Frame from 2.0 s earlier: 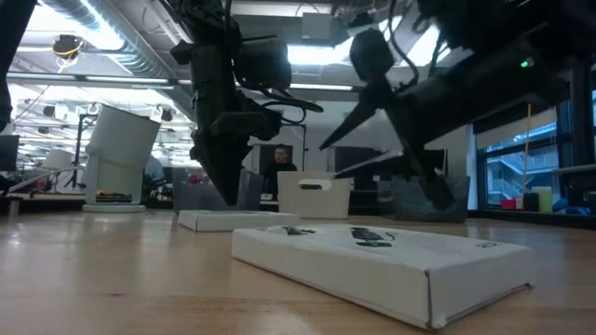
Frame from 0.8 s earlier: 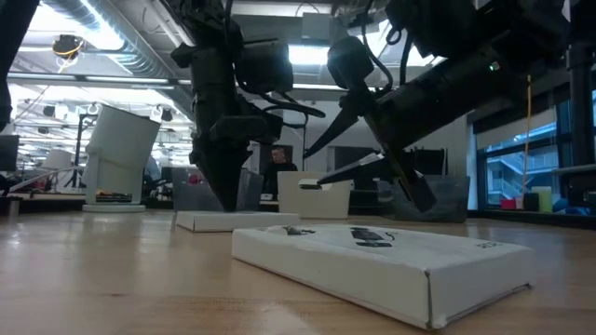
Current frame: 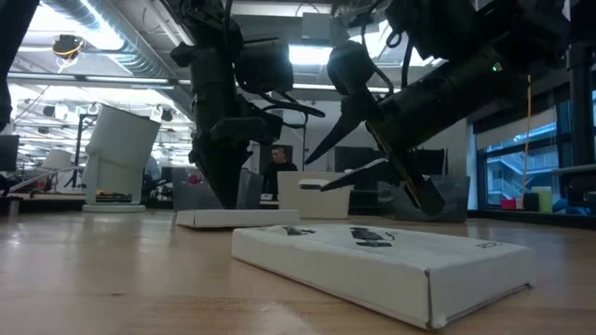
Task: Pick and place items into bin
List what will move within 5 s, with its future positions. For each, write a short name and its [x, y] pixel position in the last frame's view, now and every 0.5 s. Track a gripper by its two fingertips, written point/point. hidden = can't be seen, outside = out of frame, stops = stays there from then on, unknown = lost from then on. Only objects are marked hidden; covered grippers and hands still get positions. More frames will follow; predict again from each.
flat white box: [236, 219] [236, 219] [236, 219] [225, 217] [215, 214] [204, 212] [198, 212] [203, 220] stops
robot's left gripper: [229, 213]/[229, 213] [229, 213]/[229, 213] [230, 213]/[230, 213] [229, 213]/[229, 213] [226, 213]/[226, 213] [221, 213]/[221, 214] [219, 214]/[219, 214] [219, 213]/[219, 213] [210, 203]/[210, 203] [205, 212]/[205, 212] [212, 207]/[212, 207]
robot's right gripper: [302, 164]/[317, 189] [302, 168]/[318, 193] [290, 207]/[311, 230] [276, 197]/[302, 230] [248, 200]/[273, 234] [239, 201]/[260, 230] [250, 217]/[252, 219] [241, 216]/[255, 234] [237, 210]/[260, 241] [235, 207]/[258, 238] [234, 206]/[257, 237]

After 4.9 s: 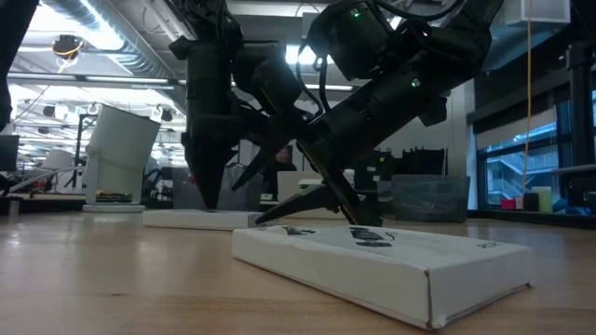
robot's left gripper: [210, 208]/[210, 208] [214, 204]/[214, 204] [214, 212]/[214, 212] [218, 212]/[218, 212] [219, 212]/[219, 212] [222, 212]/[222, 212] [223, 211]/[223, 211] [230, 195]/[230, 195] [223, 205]/[223, 205] [221, 212]/[221, 212] [223, 216]/[223, 216]

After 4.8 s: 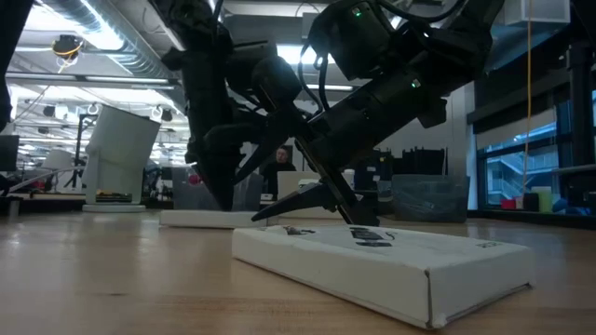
robot's left gripper: [224, 214]/[224, 214] [223, 216]/[223, 216] [218, 219]/[218, 219] [218, 218]/[218, 218] [220, 187]/[220, 187] [216, 182]/[217, 181] [165, 182]/[162, 185] [154, 201]/[139, 202] [150, 225]/[133, 229] [167, 225]/[150, 229] [163, 222]/[152, 224]
robot's right gripper: [229, 197]/[251, 229] [232, 202]/[254, 233] [240, 206]/[261, 235] [240, 206]/[262, 235] [280, 204]/[305, 225] [299, 219]/[318, 234] [335, 218]/[338, 224] [292, 194]/[294, 199] [279, 228]/[284, 229] [248, 235]/[255, 233] [251, 230]/[253, 230]

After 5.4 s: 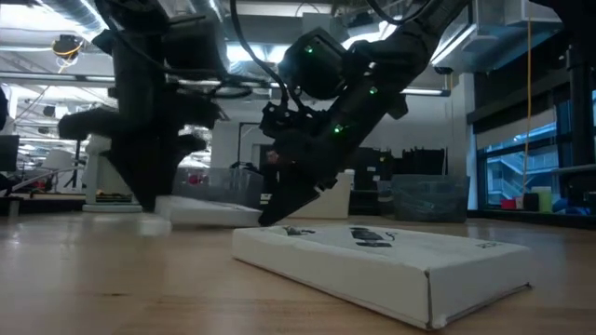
flat white box: [211, 213] [253, 181] [278, 154] [302, 153] [314, 157] [314, 166] [314, 188] hidden hidden hidden hidden
robot's left gripper: [168, 208]/[157, 210] [214, 165]/[207, 166] [242, 147]/[239, 148] [275, 138]/[275, 139] [287, 161]/[288, 162] [283, 157]/[286, 160] [276, 159]/[279, 163] [265, 139]/[267, 147] [289, 89]/[291, 90] [267, 73]/[267, 73] [253, 60]/[253, 60]
robot's right gripper: [253, 220]/[255, 220] [294, 198]/[295, 199] [314, 163]/[315, 163] [331, 159]/[333, 160] [340, 158]/[342, 159] [339, 155]/[344, 158] [351, 160]/[357, 163] [363, 123]/[370, 128] [377, 110]/[384, 118] [436, 110]/[439, 116] [520, 117]/[524, 127]

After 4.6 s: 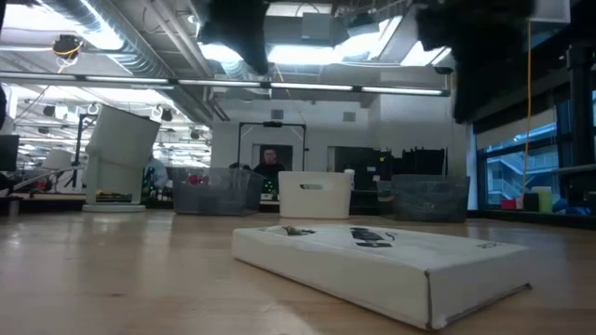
white Acer box: [386, 265] [386, 265] [386, 265] [386, 265] [386, 265] [386, 265] [391, 266] [400, 268] [404, 270] [398, 276] [386, 288]
robot's left gripper: [266, 72]/[266, 72] [250, 55]/[250, 55] [246, 28]/[247, 27] [262, 106]/[293, 81] [285, 184]/[329, 155] [249, 196]/[291, 173] [226, 224]/[263, 208] [225, 267]/[258, 255] [213, 290]/[237, 282] [210, 293]/[230, 286] [209, 297]/[229, 290]
robot's right gripper: [455, 118]/[457, 123] [535, 115]/[539, 123] [530, 105]/[531, 108] [534, 130]/[535, 132] [531, 129]/[531, 131] [501, 186]/[500, 192] [434, 168]/[435, 194] [439, 177]/[441, 203] [433, 204]/[441, 257] [443, 166]/[443, 248] [436, 187]/[441, 266]

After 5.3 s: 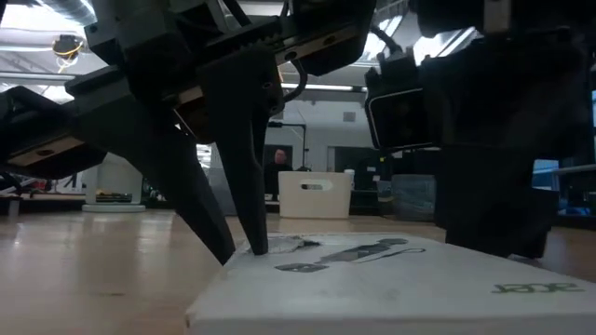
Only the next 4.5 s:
white Acer box: [386, 296] [386, 295] [386, 294] [386, 294] [380, 258] [371, 203] [421, 238] [438, 237] [331, 134] [313, 121]
robot's left gripper: [211, 297]/[232, 290] [194, 303]/[215, 295] [189, 304]/[211, 296] [187, 305]/[209, 297] [184, 303]/[205, 295] [188, 300]/[209, 293] [212, 296]/[234, 287] [208, 231]/[272, 199] [192, 60]/[207, 45] [200, 53]/[199, 49]
robot's right gripper: [441, 264]/[448, 310] [413, 255]/[426, 297] [390, 253]/[404, 288] [400, 258]/[413, 291] [408, 225]/[426, 279] [302, 120]/[321, 192] [359, 204]/[365, 223] [386, 198]/[389, 218] [319, 121]/[322, 132] [279, 69]/[280, 74]

